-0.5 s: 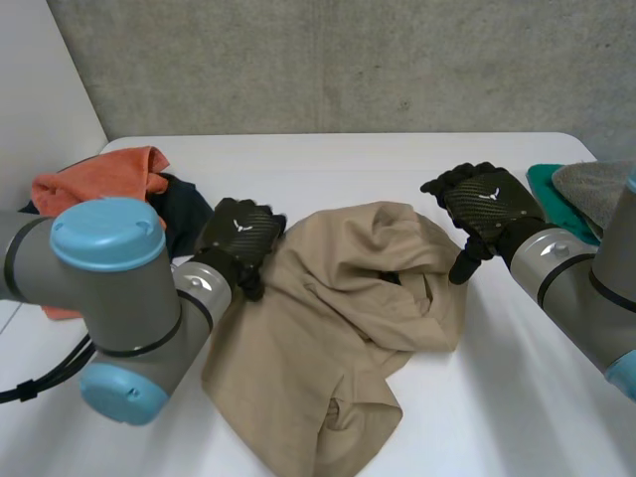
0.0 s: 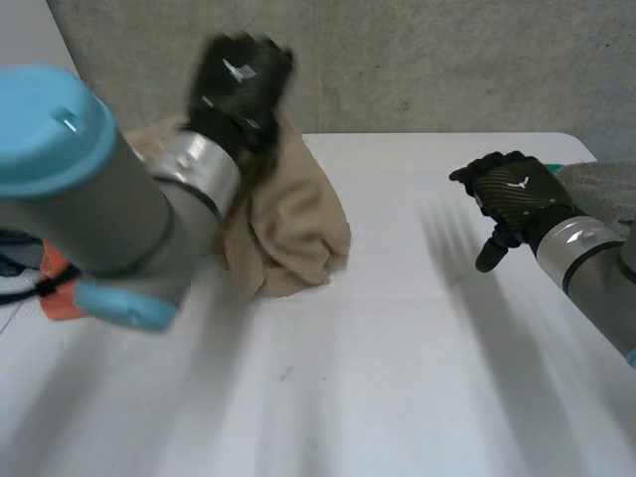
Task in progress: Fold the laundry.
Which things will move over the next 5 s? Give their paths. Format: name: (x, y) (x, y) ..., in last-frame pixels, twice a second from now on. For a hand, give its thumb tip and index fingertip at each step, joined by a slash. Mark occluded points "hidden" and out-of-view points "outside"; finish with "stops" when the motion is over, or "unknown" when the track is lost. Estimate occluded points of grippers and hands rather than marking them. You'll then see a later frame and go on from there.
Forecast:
khaki shorts: (263, 206) (285, 245) (306, 285) (322, 304) (318, 243) (314, 183) (310, 189) (306, 211) (302, 234) (315, 253) (333, 270)
left black-gloved robot hand: (266, 142)/(288, 62) (251, 234)/(270, 150) (235, 326)/(251, 238) (219, 371)/(232, 286) (204, 231)/(211, 169) (188, 90)/(190, 53) (211, 131)/(214, 93) (244, 217)/(248, 173) (278, 304)/(283, 252) (251, 301)/(261, 249) (209, 276)/(226, 226)
right black-gloved robot hand: (482, 267)/(451, 177) (432, 268)/(397, 199) (383, 269)/(342, 222) (350, 255)/(308, 224) (388, 181)/(359, 147) (425, 107)/(410, 70) (431, 143)/(415, 107) (429, 205)/(409, 172) (427, 268)/(403, 236) (441, 274)/(416, 244) (460, 267)/(435, 237)

